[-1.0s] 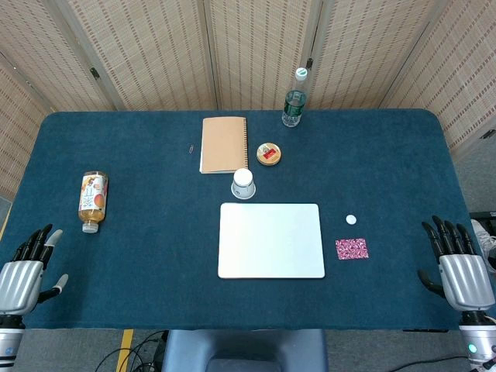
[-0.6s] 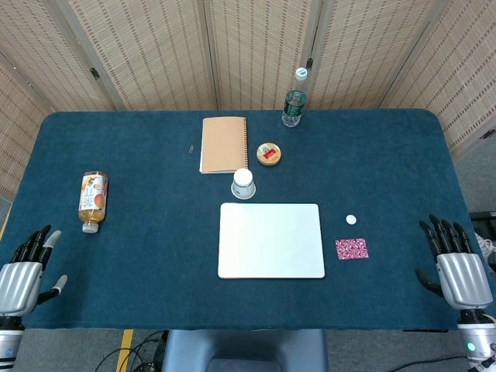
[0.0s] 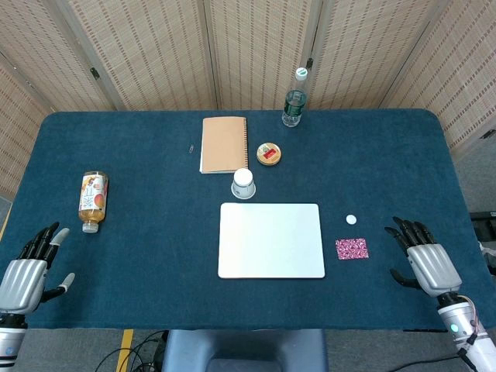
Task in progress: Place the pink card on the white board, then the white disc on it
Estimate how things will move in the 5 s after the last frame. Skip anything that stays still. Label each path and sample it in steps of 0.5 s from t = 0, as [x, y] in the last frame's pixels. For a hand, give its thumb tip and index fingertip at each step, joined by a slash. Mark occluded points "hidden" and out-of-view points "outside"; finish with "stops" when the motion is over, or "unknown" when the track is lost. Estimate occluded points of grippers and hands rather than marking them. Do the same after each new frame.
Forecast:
pink patterned card: [352, 249] [352, 249] [352, 249] [352, 249] [352, 249] [352, 249] [352, 249] [352, 250] [338, 242] [309, 235] [295, 235]
left robot hand: [73, 274]/[67, 229] [70, 274]/[63, 229] [67, 275]/[60, 229] [68, 275]/[62, 230] [67, 276]/[60, 230] [66, 276]/[59, 230] [65, 276]/[57, 230] [64, 275]/[57, 229] [64, 275]/[57, 229] [59, 275]/[50, 229] [56, 274]/[45, 227]
right robot hand: [391, 270]/[386, 228] [388, 261]/[381, 227] [372, 260]/[363, 228] [369, 263]/[358, 229] [362, 263]/[352, 231] [357, 262]/[348, 232] [354, 260]/[347, 235] [354, 260]/[348, 237] [343, 253]/[335, 231] [312, 244]/[305, 225] [302, 245]/[288, 212]

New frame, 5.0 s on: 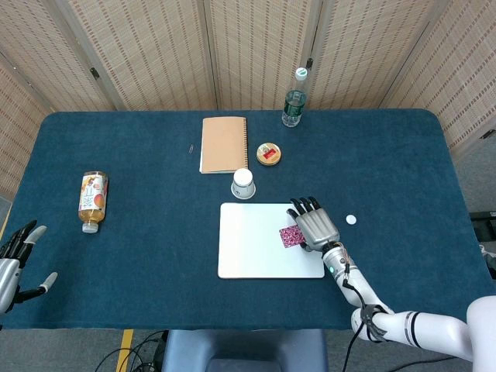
small white disc: [351, 219] hidden [351, 219] [351, 219] [351, 219] [351, 219] [351, 221] [338, 222] [314, 228] [299, 233] [298, 233]
left robot hand: [56, 274]/[45, 227] [57, 274]/[47, 228] [67, 275]/[60, 229] [65, 274]/[58, 228] [67, 273]/[60, 228] [67, 272]/[60, 227] [65, 272]/[59, 227] [64, 273]/[58, 228] [62, 272]/[55, 226] [59, 271]/[51, 226] [58, 271]/[49, 226]
right robot hand: [302, 245]/[288, 212] [321, 243]/[308, 204] [359, 230]/[353, 202] [355, 232]/[350, 210] [354, 229]/[350, 212] [353, 226]/[350, 213] [350, 227]/[348, 215] [338, 229]/[335, 216] [314, 235]/[310, 220] [300, 240]/[295, 225] [302, 241]/[293, 220]

